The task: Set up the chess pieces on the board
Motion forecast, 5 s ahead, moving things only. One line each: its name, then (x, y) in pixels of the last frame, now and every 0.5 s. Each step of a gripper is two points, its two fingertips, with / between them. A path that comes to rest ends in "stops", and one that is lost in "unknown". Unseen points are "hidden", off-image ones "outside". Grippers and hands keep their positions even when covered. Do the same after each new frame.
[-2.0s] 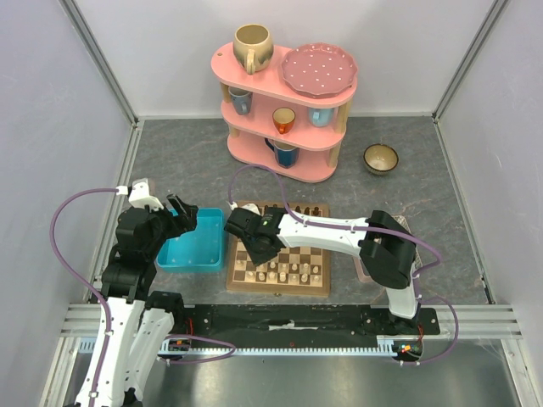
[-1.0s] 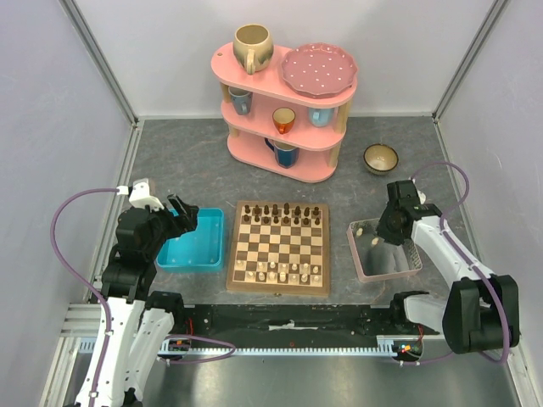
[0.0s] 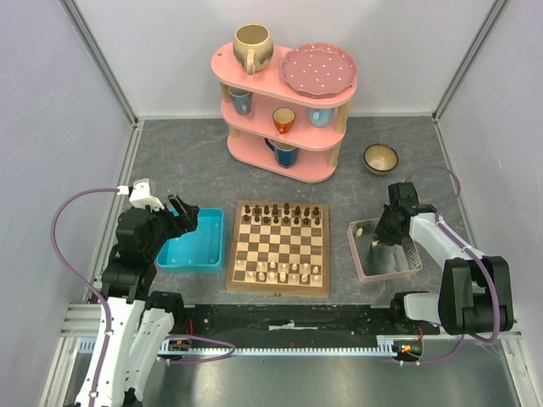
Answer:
white pawn: (375, 243) hidden hidden hidden (251, 265) stops
robot's right gripper: (375, 240)/(376, 240) (381, 213)/(382, 213) (272, 229)/(273, 229) (250, 256)/(251, 255) (250, 262)/(251, 261) (250, 264)/(251, 264) (250, 265)/(250, 265) (250, 263)/(251, 263) (250, 263)/(252, 262) (249, 263)/(253, 261) (261, 241)/(266, 239)

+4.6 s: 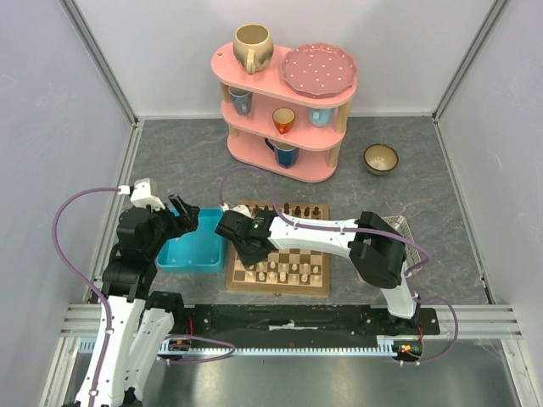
robot's right gripper: (249, 263)/(253, 261) (283, 225)/(288, 224) (348, 228)/(354, 229) (314, 224)/(319, 223) (368, 217)/(375, 220) (361, 229)/(368, 231) (359, 229)/(366, 231) (359, 229)/(363, 231) (369, 233)/(370, 233) (340, 202)/(341, 202) (242, 259)/(243, 258)

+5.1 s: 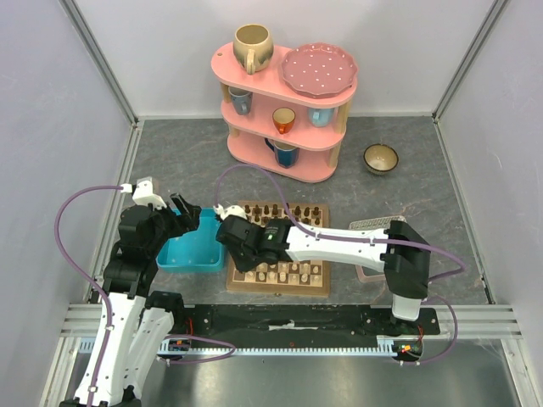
white pawn: hidden hidden hidden hidden (296, 236) (297, 239) (297, 240) (295, 242) (284, 246) stops
robot's left gripper: (176, 212)/(198, 207) (176, 213)/(199, 207) (176, 213)/(199, 207) (178, 213)/(201, 208) (185, 212)/(207, 210) (183, 211)/(206, 209) (184, 209)/(206, 208) (185, 208)/(207, 207) stops
robot's right gripper: (239, 264)/(240, 263) (248, 255)/(248, 254) (280, 240)/(281, 240) (295, 235)/(296, 235) (299, 234)/(299, 233) (298, 238)/(299, 238) (298, 239)/(299, 238) (295, 240)/(295, 240) (282, 245)/(283, 244) (281, 245)/(288, 241) (319, 210)/(328, 209)

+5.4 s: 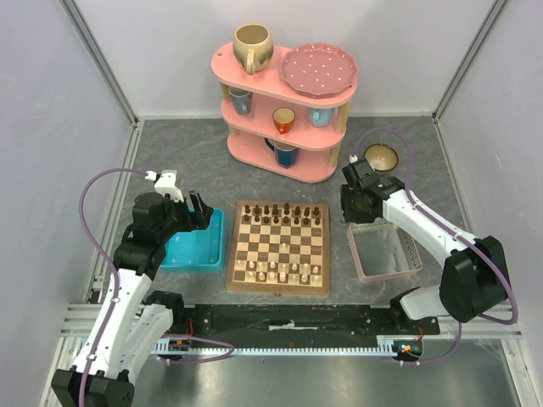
white rook: (356, 226) hidden hidden hidden (352, 228) (325, 239) (304, 250) (303, 258) (302, 261) (301, 254) (293, 246)
robot's right gripper: (344, 221)/(356, 221) (348, 236)/(362, 237) (348, 247)/(355, 248) (348, 242)/(348, 242) (350, 231)/(355, 233) (314, 223)/(320, 223) (302, 251)/(308, 249) (300, 261)/(307, 259) (300, 266)/(307, 263) (304, 266)/(305, 265) (294, 239)/(296, 239)

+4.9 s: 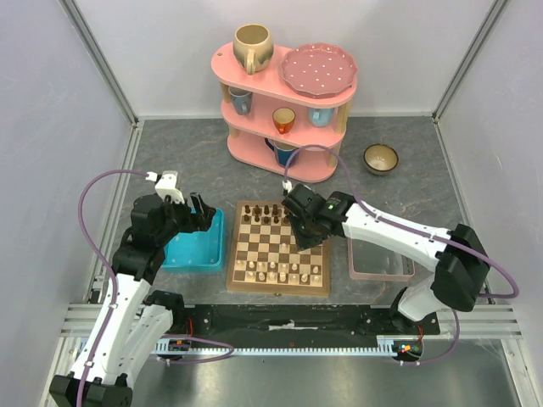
white rook: (300, 248) (263, 257) (243, 266) (238, 273) stops
robot's left gripper: (191, 208)/(214, 209) (187, 210)/(210, 210) (183, 212)/(207, 211) (181, 212)/(205, 211) (179, 212)/(203, 210) (164, 215)/(189, 210) stops
robot's right gripper: (300, 248)/(301, 247) (260, 253)/(262, 252) (241, 264)/(242, 264) (238, 271)/(239, 270) (237, 272)/(238, 271) (236, 272)/(238, 271) (238, 274)/(239, 273) (239, 273)/(240, 272) (235, 274)/(240, 270) (250, 248)/(256, 246) (284, 242)/(294, 239)

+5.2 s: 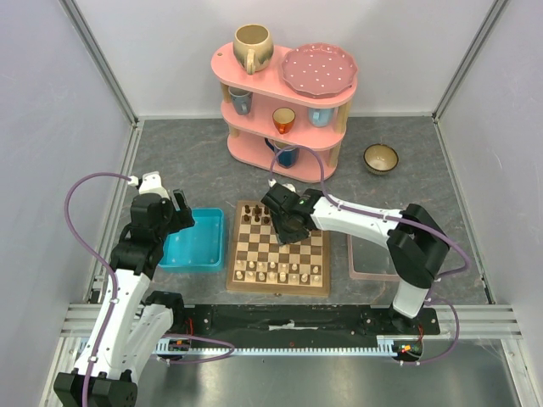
white pawn: (283, 247) (286, 247) (299, 252) (303, 262) (303, 266) stops
robot's right gripper: (283, 243)/(292, 240) (287, 243)/(288, 243) (303, 249)/(303, 249) (302, 259)/(303, 259) (303, 263)/(303, 263) (303, 264)/(304, 263) (305, 266)/(306, 265) (304, 265)/(308, 264) (298, 259)/(306, 256) (313, 218)/(338, 217) (356, 209)/(387, 214)

